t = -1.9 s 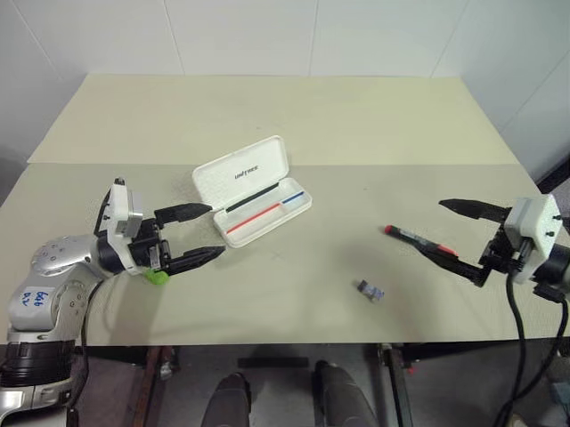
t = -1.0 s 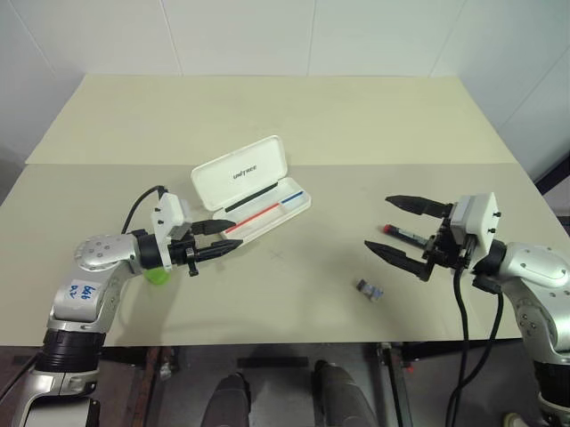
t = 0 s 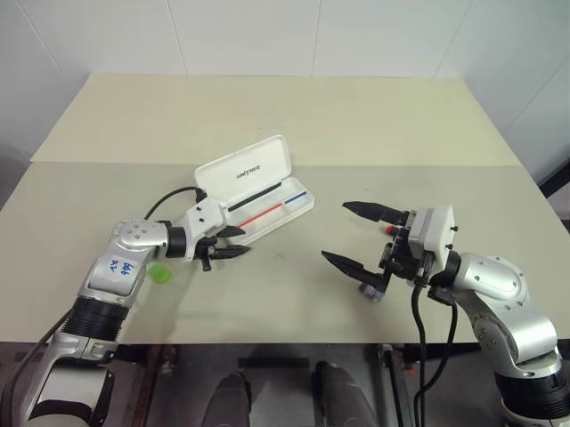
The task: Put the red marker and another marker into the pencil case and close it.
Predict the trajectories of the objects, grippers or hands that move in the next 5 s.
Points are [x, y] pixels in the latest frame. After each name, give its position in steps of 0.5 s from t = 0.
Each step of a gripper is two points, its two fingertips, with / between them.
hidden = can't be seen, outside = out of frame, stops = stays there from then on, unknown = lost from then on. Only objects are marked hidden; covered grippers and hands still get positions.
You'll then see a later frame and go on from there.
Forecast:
white pencil case: [253, 191] [264, 193] [275, 195] [283, 213] [291, 231] [290, 236] stops
red marker with black barrel: [420, 241] hidden hidden hidden hidden hidden [420, 241] [415, 239] [411, 237] [410, 237] [367, 240]
left gripper: [246, 232]/[251, 248] [248, 236]/[252, 247] [250, 240]/[253, 246] [252, 252]/[255, 259] [255, 268]/[257, 274] [266, 267]/[265, 289] [255, 232]/[257, 274] [244, 201]/[243, 252] [249, 193]/[244, 247] [252, 190]/[246, 245] [227, 202]/[225, 252]
right gripper: [342, 204]/[322, 252] [341, 189]/[318, 239] [339, 175]/[314, 227] [341, 175]/[317, 226] [344, 177]/[320, 227] [345, 180]/[322, 229] [373, 186]/[353, 233] [419, 209]/[403, 246] [429, 225]/[418, 249] [417, 240]/[414, 246] [377, 240]/[374, 248]

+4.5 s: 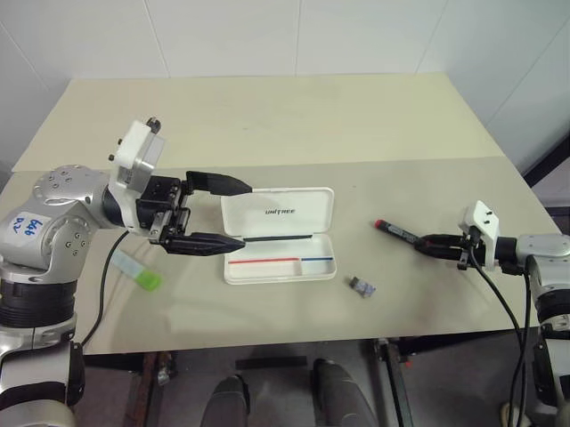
red marker with black barrel: [410, 237] [367, 240] [325, 243] [287, 243] stops
green translucent highlighter: [140, 268] [140, 268] [140, 268] [140, 268] [140, 268] [140, 268] [140, 267] [142, 266] [143, 265] [147, 254] [146, 239]
left gripper: [252, 190]/[246, 245] [227, 202]/[225, 252] [201, 214]/[204, 260] [182, 224]/[188, 266] [185, 226]/[192, 267] [188, 227]/[197, 268] [183, 238]/[197, 271] [166, 252]/[190, 270] [149, 266]/[183, 269] [148, 270]/[170, 267] [148, 262]/[160, 259]
right gripper: [417, 240]/[414, 246] [377, 240]/[374, 248] [337, 239]/[335, 250] [299, 236]/[298, 250] [290, 225]/[293, 255] [281, 215]/[287, 260] [304, 211]/[307, 261] [333, 197]/[331, 245] [362, 183]/[355, 228] [374, 179]/[365, 223] [375, 179]/[365, 223]

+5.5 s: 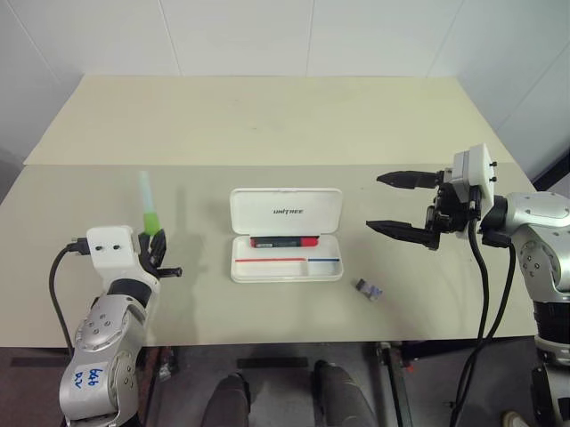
green translucent highlighter: [149, 204] [193, 137] [253, 217] [258, 234] [263, 251] [269, 263] [273, 261] [273, 265] stops
left gripper: [144, 233]/[162, 230] [177, 176]/[197, 185] [216, 236]/[229, 254] [223, 246]/[233, 264] [230, 257]/[237, 273] [237, 264]/[240, 278] [244, 260]/[247, 275] [243, 263]/[246, 278] [244, 258]/[247, 277] [258, 232]/[255, 268] [272, 206]/[264, 259]
right gripper: [377, 179]/[366, 222] [381, 177]/[369, 219] [396, 182]/[379, 222] [403, 186]/[384, 226] [410, 189]/[388, 229] [415, 189]/[391, 230] [415, 188]/[391, 226] [416, 187]/[391, 225] [414, 190]/[390, 228] [410, 206]/[387, 244] [405, 222]/[384, 259]

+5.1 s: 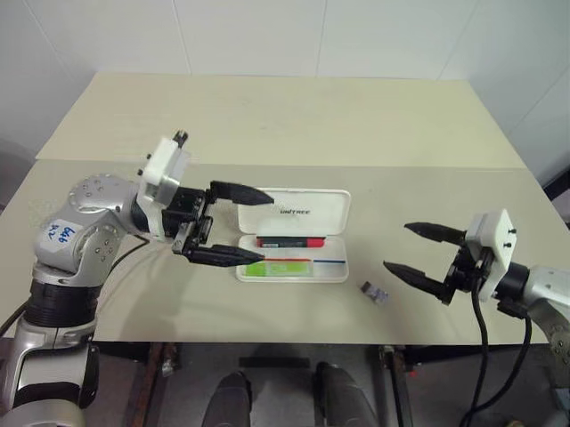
small purple-gray eraser: [370, 291] [370, 291] [371, 290] [373, 276] [367, 235] [350, 248] [333, 262] [322, 271] stops
left gripper: [274, 201]/[265, 257] [272, 195]/[265, 253] [267, 190]/[261, 249] [252, 191]/[245, 248] [220, 211]/[215, 261] [219, 213]/[218, 261] [219, 214]/[220, 262] [219, 214]/[223, 260] [218, 210]/[224, 255] [210, 222]/[212, 235] [203, 192]/[205, 197]
right gripper: [404, 225]/[383, 262] [386, 253]/[367, 286] [375, 272]/[360, 298] [370, 268]/[364, 278] [363, 227]/[357, 238] [345, 236]/[341, 252] [327, 245]/[325, 265] [322, 239]/[317, 273] [355, 219]/[350, 264] [395, 205]/[385, 251] [392, 203]/[381, 248]

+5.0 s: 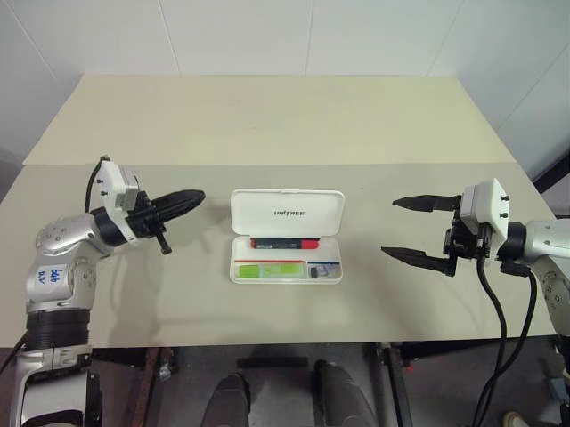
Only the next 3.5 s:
white pencil case: [288, 236] [288, 236] [292, 248] [292, 258] stops
left gripper: [203, 192]/[205, 197] [228, 191]/[230, 196] [249, 201]/[250, 205] [257, 235]/[257, 239] [269, 255]/[269, 259] [268, 264]/[267, 269] [236, 217]/[239, 228] [206, 201]/[217, 239]
right gripper: [392, 203]/[381, 248] [389, 197]/[375, 243] [387, 199]/[372, 244] [381, 201]/[366, 245] [378, 199]/[361, 241] [375, 197]/[356, 239] [378, 193]/[359, 234] [399, 189]/[379, 233]

